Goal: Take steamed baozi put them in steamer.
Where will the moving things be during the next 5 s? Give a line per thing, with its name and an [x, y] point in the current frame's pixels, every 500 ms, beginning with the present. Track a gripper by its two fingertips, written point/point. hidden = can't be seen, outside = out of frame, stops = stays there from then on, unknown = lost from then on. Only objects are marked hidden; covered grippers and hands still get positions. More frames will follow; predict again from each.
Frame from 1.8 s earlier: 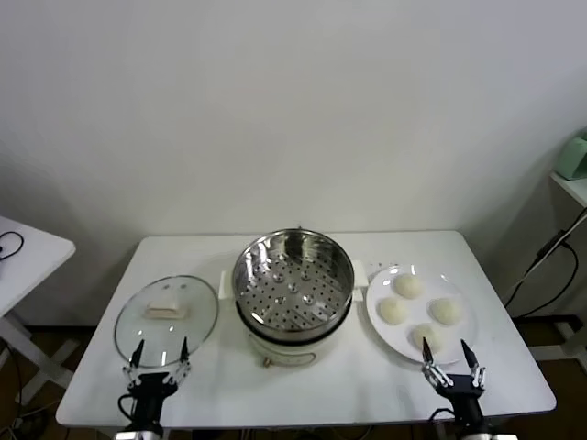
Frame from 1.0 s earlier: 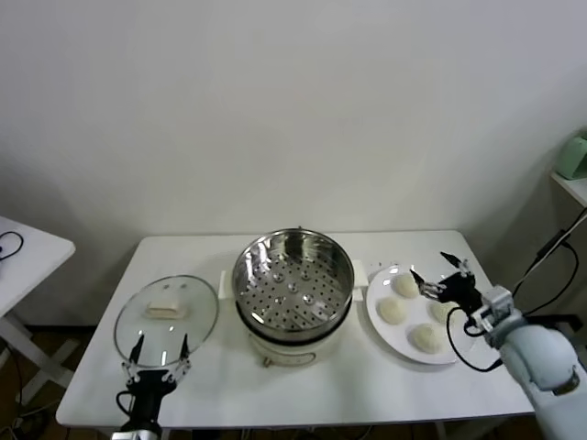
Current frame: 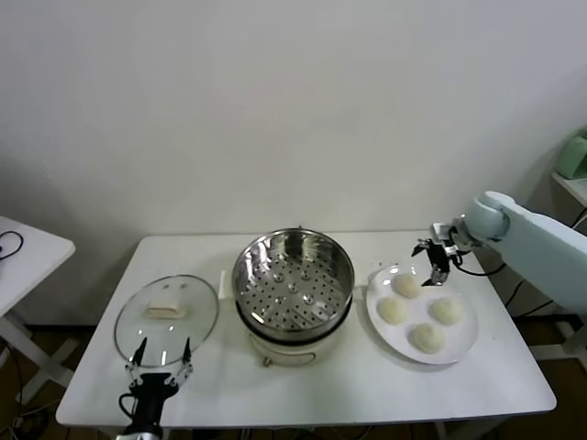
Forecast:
white baozi: [407, 285] [407, 285] [407, 284] [406, 282] [406, 275] [386, 240] [335, 234] [297, 254] [290, 258] stops
robot's left gripper: [144, 341]/[185, 340] [144, 345]/[185, 344] [144, 346]/[184, 346] [144, 349]/[185, 349] [143, 350]/[184, 350] [143, 348]/[183, 348] [139, 349]/[180, 349] [138, 351]/[179, 350] [138, 351]/[179, 350] stops
robot's right gripper: [413, 258]/[422, 287] [409, 268]/[419, 295] [408, 273]/[417, 297] [406, 270]/[413, 290] [406, 267]/[412, 281] [379, 219]/[391, 233] [311, 230]/[328, 239] [284, 251]/[301, 256] [275, 248]/[305, 258] [316, 213]/[345, 233] [392, 245]/[409, 275]

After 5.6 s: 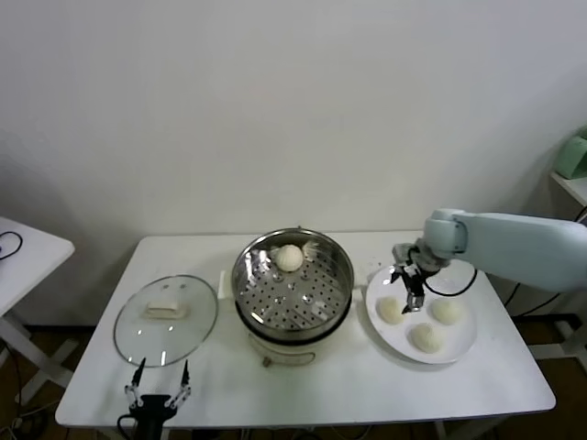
white baozi: [393, 310] [393, 310] [393, 300] [394, 274] [348, 270] [290, 272] [264, 278] [260, 283] stops
robot's right gripper: [391, 287]/[400, 318] [392, 297]/[398, 322] [393, 296]/[399, 317] [394, 260]/[402, 283] [330, 234]/[336, 260] [272, 258]/[279, 282] [260, 269]/[267, 291] [259, 264]/[268, 296] [316, 247]/[330, 279] [403, 279]/[421, 312] [424, 312]/[442, 346]

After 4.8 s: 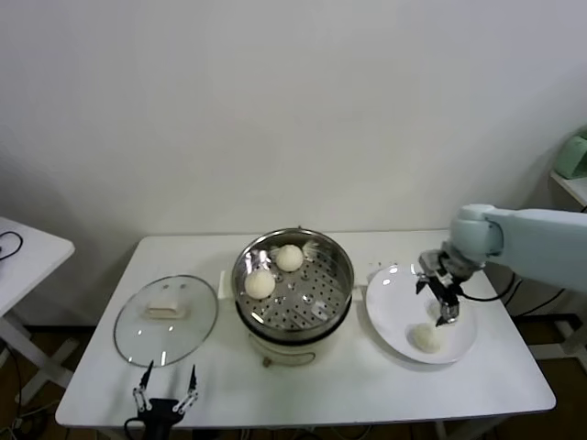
white baozi: [427, 337] [426, 336] [425, 334] [423, 329] [396, 287] [349, 290] [309, 304] [294, 310] stops
robot's right gripper: [420, 301]/[438, 334] [424, 319]/[440, 352] [423, 324]/[435, 349] [420, 318]/[430, 337] [385, 270]/[406, 289] [327, 283]/[353, 293] [290, 302]/[315, 306] [280, 308]/[306, 311] [295, 274]/[332, 284] [386, 235]/[413, 262] [442, 267]/[458, 298]

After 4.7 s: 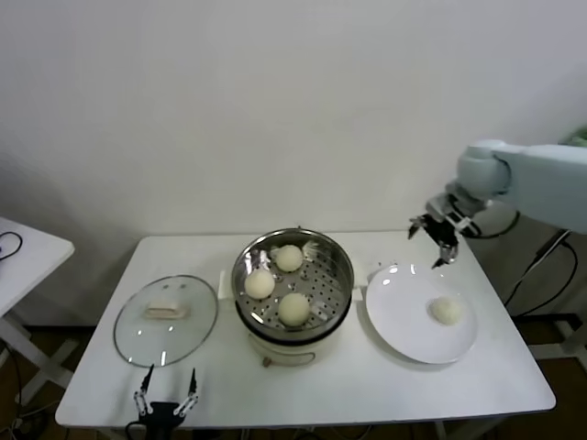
white baozi: [446, 310] [446, 310] [446, 310] [446, 306] [433, 285] [401, 250] [370, 260] [339, 271] [318, 279] stops
robot's left gripper: [152, 367]/[191, 369] [153, 372]/[192, 375] [152, 376]/[192, 379] [152, 376]/[191, 378] [151, 374]/[190, 376] [149, 372]/[189, 374] [149, 371]/[188, 374] [148, 372]/[187, 374] [147, 370]/[187, 372] [142, 362]/[182, 364] [132, 341]/[173, 345]
robot's right gripper: [418, 244]/[439, 275] [446, 277]/[461, 309] [443, 291]/[455, 321] [441, 299]/[450, 321] [435, 274]/[445, 295] [385, 234]/[395, 257] [331, 244]/[341, 268] [318, 263]/[328, 285] [314, 265]/[325, 292] [321, 241]/[333, 274] [346, 191]/[336, 225]

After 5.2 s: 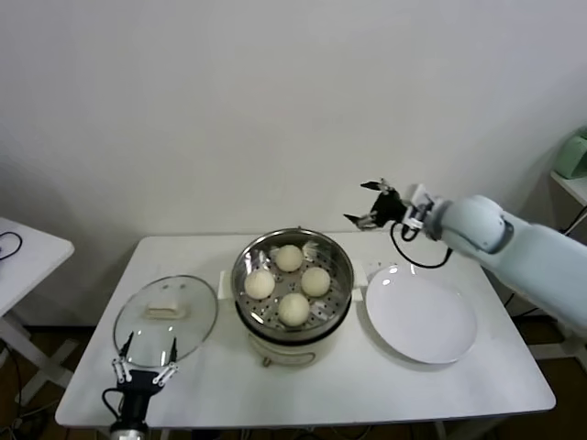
glass lid with white handle: [166, 320] [166, 320] [166, 320] [166, 320] [166, 320] [166, 320] [171, 313] [166, 314] [160, 308] [149, 289] [153, 261]
robot's left gripper: [131, 335]/[172, 339] [124, 323]/[163, 331] [133, 311]/[159, 326] [150, 299]/[164, 316] [155, 292]/[163, 311] [156, 286]/[163, 306] [162, 287]/[166, 298] [163, 297]/[164, 299] [156, 292]/[157, 293] [142, 271]/[143, 272] [145, 240]/[146, 242]
robot's right gripper: [366, 186]/[346, 215] [431, 217]/[400, 230] [474, 282]/[440, 284] [495, 300]/[460, 299] [500, 307]/[465, 305] [501, 310]/[466, 307] [500, 314]/[465, 311] [499, 312]/[464, 308] [498, 312]/[463, 308] [497, 313]/[462, 310] [494, 315]/[460, 312]

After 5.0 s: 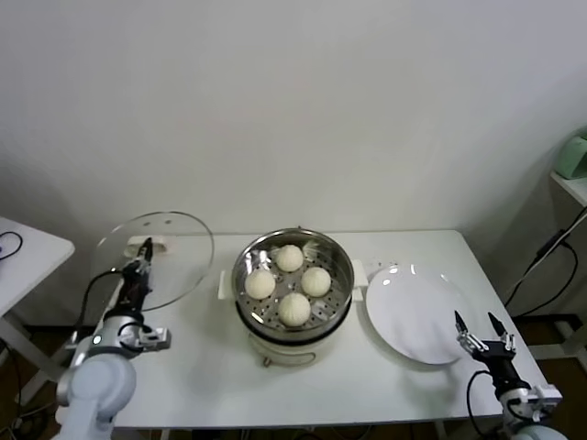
glass lid with white handle: [153, 261] [196, 262] [239, 263] [279, 269] [295, 273] [294, 276] stops
robot's left gripper: [145, 240]/[146, 242] [184, 231]/[185, 234] [238, 239]/[238, 242] [281, 248]/[282, 250] [297, 247]/[297, 250] [294, 249]/[294, 252] [295, 253]/[295, 255] [295, 254]/[295, 256] [294, 249]/[295, 260] [287, 239]/[289, 265] [285, 241]/[288, 268]
robot's right gripper: [494, 315]/[460, 312] [491, 319]/[457, 316] [490, 322]/[456, 319] [489, 324]/[455, 322] [489, 326]/[455, 325] [487, 328]/[454, 326] [487, 327]/[454, 326] [487, 326]/[453, 325] [485, 324]/[451, 323] stops

